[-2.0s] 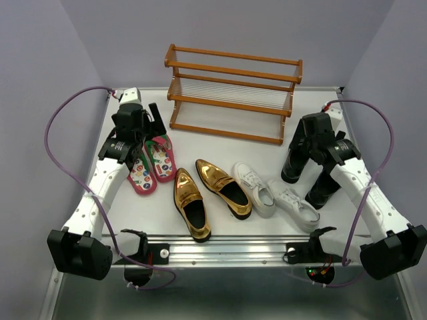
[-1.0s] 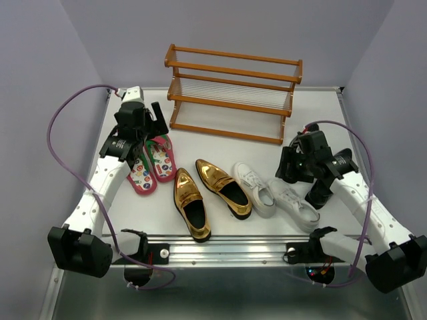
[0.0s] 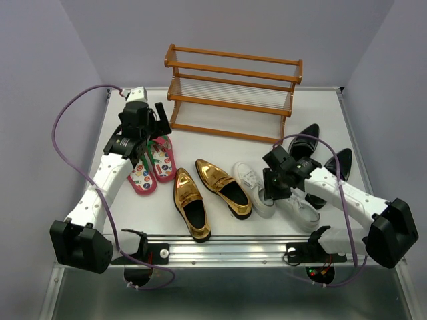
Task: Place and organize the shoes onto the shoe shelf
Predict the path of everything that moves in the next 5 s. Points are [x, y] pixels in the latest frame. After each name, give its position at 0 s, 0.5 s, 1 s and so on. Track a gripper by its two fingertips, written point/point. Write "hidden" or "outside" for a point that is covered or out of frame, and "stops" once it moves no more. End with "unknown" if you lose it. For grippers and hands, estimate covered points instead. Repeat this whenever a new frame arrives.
gold loafer: [223, 189] [223, 189] [223, 189] [223, 189] [223, 189] [224, 188] [225, 187] [205, 165] [214, 142] [217, 142] [222, 139]
robot's right gripper: [264, 199]/[273, 199] [267, 201]/[268, 201] [267, 197]/[267, 197] [260, 199]/[271, 203] [239, 178]/[253, 178] [243, 200]/[249, 198] [245, 201]/[245, 201] [230, 181]/[230, 181] [234, 158]/[235, 158] [237, 149]/[237, 149] [247, 146]/[247, 146]

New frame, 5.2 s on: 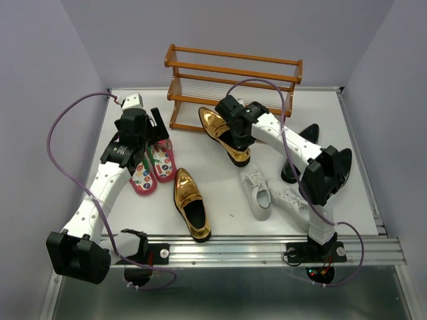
gold loafer: [224, 136] [218, 130] [222, 121] stops
gold loafer: [191, 205] [191, 205] [191, 205] [191, 205] [191, 205] [191, 205] [191, 205] [191, 205] [191, 205] [191, 205] [195, 196]
robot's left gripper: [140, 135]/[163, 128] [139, 136]/[161, 129] [138, 136]/[161, 130] [138, 137]/[161, 131] [138, 137]/[161, 131] [137, 139]/[160, 133] [138, 143]/[161, 137] [160, 162]/[182, 157] [185, 200]/[204, 196] [200, 216]/[218, 215] [208, 217]/[208, 217]
robot's right gripper: [246, 145]/[247, 145] [237, 141]/[238, 141] [236, 138]/[236, 138] [232, 138]/[232, 138] [232, 136]/[232, 136] [222, 126]/[233, 130] [219, 125]/[236, 131] [232, 131]/[253, 136] [241, 139]/[264, 143] [244, 148]/[267, 151] [244, 148]/[267, 151]

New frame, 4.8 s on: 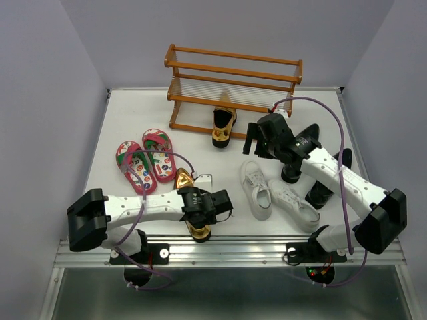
gold loafer: [191, 205] [201, 183] [196, 177] [197, 178] [197, 177] [197, 175] [193, 153] [183, 132] [187, 120] [189, 113] [187, 111]
robot's left gripper: [202, 219]/[209, 219] [212, 203]/[212, 203] [204, 190]/[214, 191] [201, 181]/[216, 182] [180, 186]/[195, 182] [188, 193]/[188, 193] [180, 166]/[180, 166] [172, 142]/[172, 142] [173, 125]/[173, 125] [176, 119]/[176, 119] [174, 117]/[174, 117]

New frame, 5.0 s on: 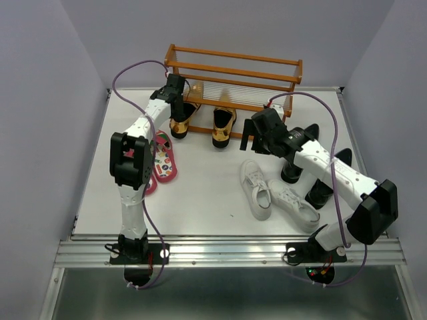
robot's left gripper: [174, 117]/[174, 117] [173, 116]/[173, 116] [175, 114]/[175, 114] [175, 114]/[175, 114] [172, 113]/[179, 112] [167, 106]/[176, 104] [184, 110]/[194, 110] [205, 122]/[214, 121] [211, 122]/[218, 122] [212, 123]/[212, 123] [207, 121]/[207, 121]

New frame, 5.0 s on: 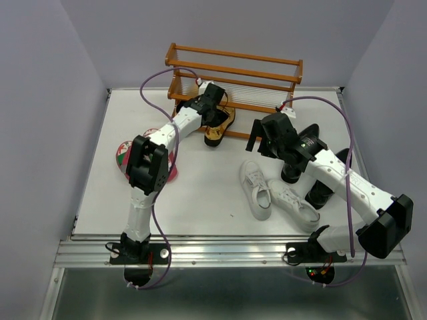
gold loafer: [221, 119] [212, 113] stops
black patent shoe: [300, 154] [300, 154] [300, 154] [300, 154] [300, 154] [300, 154] [300, 154] [300, 154] [312, 143] [297, 154] [277, 159]
robot's left gripper: [207, 121]/[207, 121] [197, 114]/[197, 114] [198, 112]/[198, 112] [198, 116]/[199, 116] [195, 117]/[204, 115] [192, 111]/[203, 108] [192, 127]/[203, 125] [191, 129]/[203, 127] [190, 126]/[202, 124] [187, 116]/[199, 114] [185, 117]/[198, 115]
robot's right gripper: [248, 144]/[272, 150] [249, 145]/[272, 151] [249, 145]/[272, 151] [249, 146]/[272, 152] [256, 146]/[280, 152] [285, 147]/[309, 155] [287, 152]/[300, 156] [288, 160]/[288, 160] [297, 149]/[298, 149] [288, 161]/[288, 161] [270, 165]/[270, 165]

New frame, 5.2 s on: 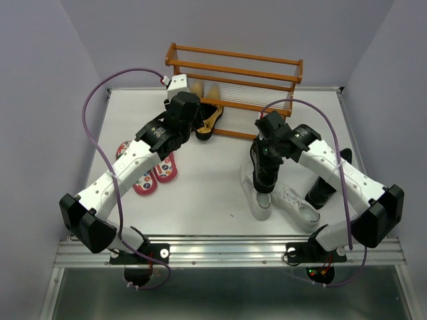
black patent shoe: [265, 160] [258, 151] [254, 140] [252, 131] [250, 122] [249, 115] [248, 113] [247, 114] [245, 115] [244, 116] [242, 117]
robot's right gripper: [259, 167]/[259, 167] [253, 158]/[254, 158] [244, 147]/[245, 147] [237, 138]/[237, 138] [236, 129]/[236, 129] [241, 127]/[241, 127] [237, 124]/[237, 124] [236, 124]/[239, 124] [235, 123]/[236, 123] [231, 123]/[232, 123] [231, 124]/[231, 124]

